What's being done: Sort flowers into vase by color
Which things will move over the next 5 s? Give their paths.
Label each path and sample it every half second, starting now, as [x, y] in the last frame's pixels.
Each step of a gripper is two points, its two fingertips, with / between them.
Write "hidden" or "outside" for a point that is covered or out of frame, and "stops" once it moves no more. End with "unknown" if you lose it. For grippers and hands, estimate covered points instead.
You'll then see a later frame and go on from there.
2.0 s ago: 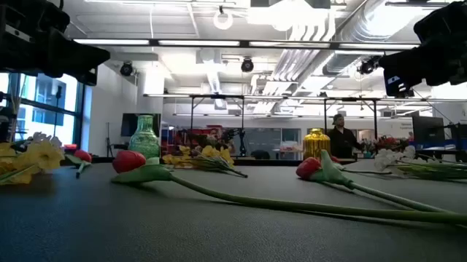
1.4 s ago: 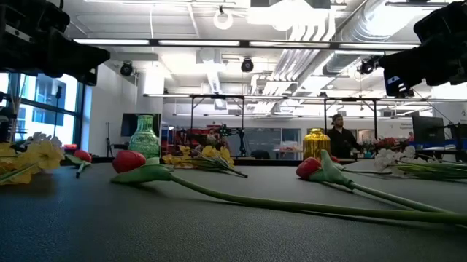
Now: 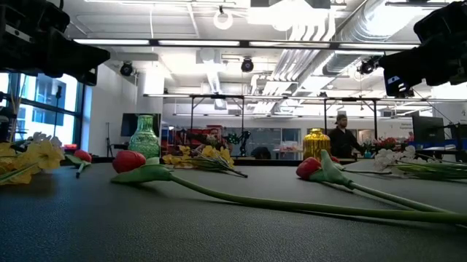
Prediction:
red tulip: [352, 185] [352, 185] [352, 185] [352, 185] [352, 185] [352, 185] [352, 185] [349, 171] [345, 130] [340, 88] [331, 44]
right gripper: [379, 61]/[380, 65] [379, 61]/[380, 65] [379, 61]/[380, 65] [373, 50]/[375, 53] [361, 68]/[364, 72] [334, 101]/[338, 106] [327, 142]/[341, 146] [331, 163]/[347, 162] [326, 122]/[338, 125] [323, 79]/[331, 84] [327, 26]/[332, 31]

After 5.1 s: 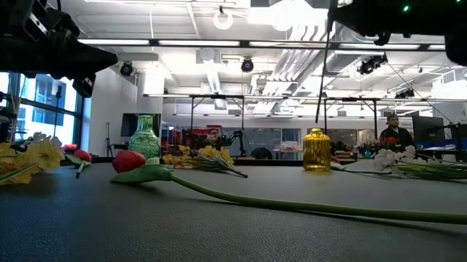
red tulip: [329, 33] [325, 50] [321, 74] [322, 84] [328, 84] [330, 85] [328, 88] [304, 154] [315, 167] [312, 168] [311, 168]
yellow glass vase: [317, 151] [317, 151] [317, 151] [317, 151] [317, 151] [317, 150] [317, 150] [328, 156] [337, 157] [323, 157] [321, 157]
left gripper: [117, 57]/[116, 60] [118, 57]/[117, 60] [118, 57]/[117, 60] [118, 55]/[117, 59] [121, 59]/[119, 63] [126, 64]/[124, 68] [133, 67]/[129, 72] [89, 108]/[84, 109] [95, 113]/[82, 114] [132, 95]/[123, 101] [134, 94]/[124, 100]
right gripper: [328, 12]/[332, 17] [325, 33]/[329, 37] [320, 59]/[324, 64] [312, 74]/[329, 78] [316, 77]/[332, 80] [331, 94]/[342, 98] [348, 120]/[356, 124] [329, 134]/[334, 139] [337, 119]/[344, 123] [329, 124]/[357, 138] [308, 151]/[332, 163]

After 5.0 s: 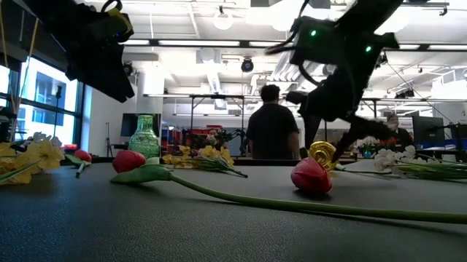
red tulip: [312, 168] [307, 167] [228, 144] [226, 167] [229, 167] [229, 167] [228, 167] [218, 163] [236, 90] [255, 80] [242, 110]
yellow glass vase: [322, 157] [306, 154] [332, 158] [330, 158] [331, 158] [330, 158] [326, 157] [324, 157] [316, 154] [311, 140] [321, 136]
left gripper: [134, 95]/[123, 100] [139, 91]/[128, 98] [140, 88]/[130, 95] [142, 87]/[133, 94] [147, 82]/[140, 90] [175, 112]/[170, 118] [218, 165]/[215, 168] [209, 164]/[206, 167] [222, 79]/[218, 82] [260, 32]/[256, 34] [258, 20]/[254, 21]
right gripper: [307, 151]/[333, 162] [316, 162]/[325, 168] [303, 131]/[308, 135] [313, 129]/[322, 137] [320, 149]/[331, 160] [319, 160]/[329, 172] [315, 160]/[323, 172] [314, 160]/[323, 172] [304, 151]/[306, 163] [297, 131]/[294, 138] [306, 125]/[303, 131]

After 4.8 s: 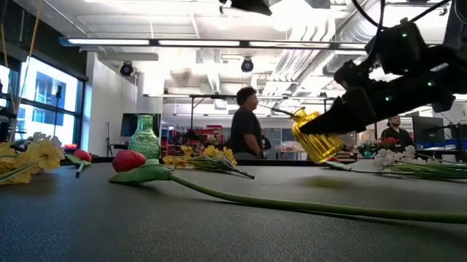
red tulip: [247, 103] [236, 120] [228, 90] [226, 44] [241, 61] [240, 68] [231, 66] [238, 64] [262, 58] [276, 65] [289, 72]
yellow glass vase: [317, 135] [327, 137] [326, 116] [317, 94] [301, 127] [290, 147] [289, 147] [289, 146] [290, 142] [291, 145] [291, 149]
left gripper: [271, 12]/[266, 13] [239, 31]/[236, 32] [238, 51]/[235, 56] [255, 72]/[251, 81] [270, 93]/[265, 100] [280, 112]/[275, 118] [283, 118]/[278, 124] [286, 118]/[282, 123] [291, 115]/[287, 119] [288, 111]/[283, 115] [286, 108]/[279, 111]
right gripper: [303, 124]/[300, 130] [312, 127]/[309, 132] [313, 104]/[310, 108] [307, 78]/[303, 82] [290, 114]/[285, 118] [278, 135]/[272, 139] [277, 135]/[271, 139] [283, 138]/[277, 143] [306, 152]/[303, 159] [318, 149]/[320, 155] [331, 147]/[337, 151]

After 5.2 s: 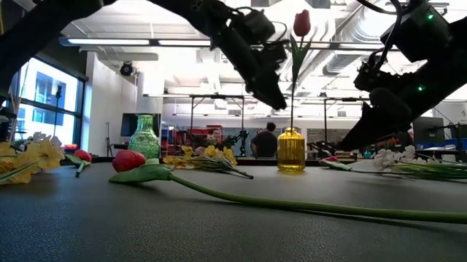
white flower bunch: [423, 167] [423, 167] [423, 167] [423, 167] [423, 167] [423, 167] [424, 167] [408, 158] [406, 83] [373, 31] [308, 22]
left gripper: [285, 106]/[277, 109] [256, 95]/[248, 100] [228, 84]/[219, 91] [203, 69]/[195, 78] [178, 72]/[170, 81] [176, 84]/[166, 88] [179, 89]/[167, 91] [175, 86]/[166, 90] [153, 77]/[146, 81] [181, 51]/[174, 56] [251, 16]/[243, 22]
right gripper: [336, 146]/[344, 150] [344, 144]/[351, 151] [353, 143]/[358, 151] [361, 128]/[366, 133] [377, 124]/[382, 129] outside outside outside [369, 0]/[379, 4] [343, 0]/[355, 3] [301, 0]/[314, 1]

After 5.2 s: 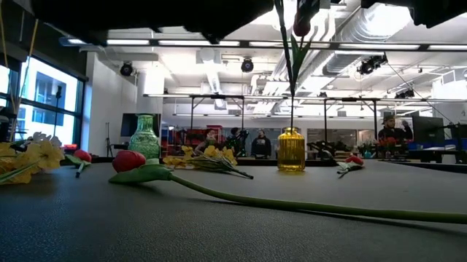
white flower bunch: [282, 18] [282, 18] [284, 18] [281, 21] [246, 32] [185, 25] [160, 30] [152, 35] [147, 36] [145, 57] [139, 64]
left gripper: [279, 2]/[271, 9] [268, 0]/[258, 2] [275, 0]/[263, 1] [279, 9]/[268, 10] [255, 46]/[252, 52] [192, 37]/[190, 42] [166, 48]/[163, 51] [157, 58]/[154, 61] [152, 57]/[149, 60] [147, 77]/[143, 80] [142, 74]/[132, 79]
right gripper: [285, 0]/[298, 0] [285, 0]/[298, 0] [286, 0]/[299, 0] [290, 0]/[299, 7] [308, 10]/[300, 42] [317, 56]/[311, 77] [312, 78]/[308, 94] [308, 80]/[304, 95] [306, 81]/[304, 95] [305, 78]/[303, 93] [304, 77]/[301, 92]

